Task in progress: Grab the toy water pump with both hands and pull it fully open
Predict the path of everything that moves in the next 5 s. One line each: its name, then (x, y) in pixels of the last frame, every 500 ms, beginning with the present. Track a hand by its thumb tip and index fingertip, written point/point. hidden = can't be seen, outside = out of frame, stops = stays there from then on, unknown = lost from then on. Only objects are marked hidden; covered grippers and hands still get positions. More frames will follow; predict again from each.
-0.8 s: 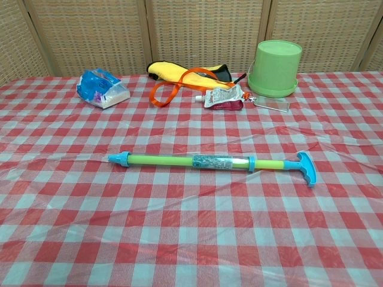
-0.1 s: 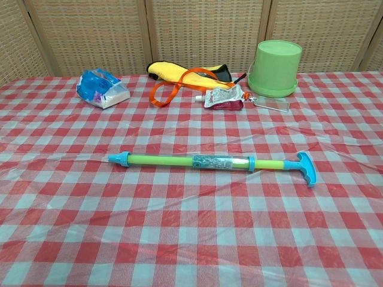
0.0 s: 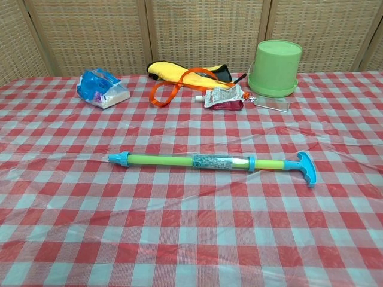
green and blue toy water pump: (212, 163) (212, 163) (212, 163) (212, 163) (212, 163) (213, 162) (213, 164) (212, 173) (211, 170) (206, 166) (202, 165)
right robot hand: outside outside (314, 138)/(299, 105) (288, 154)/(275, 128) (270, 168)/(258, 148) (280, 170)/(268, 153) (284, 171)/(275, 158) (284, 171)/(278, 160) (282, 162)/(277, 150) (276, 152)/(272, 141) (271, 150)/(267, 139)

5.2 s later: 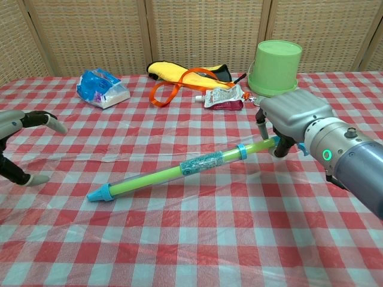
green and blue toy water pump: (200, 164) (199, 164) (199, 165) (199, 166) (197, 165) (194, 160) (191, 150) (184, 141) (180, 136) (180, 131) (189, 129)
left robot hand: (48, 178)/(66, 132) (91, 186)/(100, 153) (113, 197)/(117, 170) (121, 199)/(122, 176) (121, 196)/(121, 178) (115, 190)/(114, 174) (104, 177)/(103, 161) (80, 166)/(80, 150) (58, 164)/(59, 148) (37, 163)/(38, 148) (34, 163)/(36, 145)
right robot hand: (269, 150)/(266, 139) (269, 150)/(265, 139) (269, 152)/(265, 141) (269, 153)/(266, 141) (268, 153)/(265, 141) (269, 150)/(266, 138) (271, 143)/(269, 130) (277, 135)/(275, 123) (290, 128)/(288, 116) (309, 118)/(307, 106) (320, 114)/(317, 101)

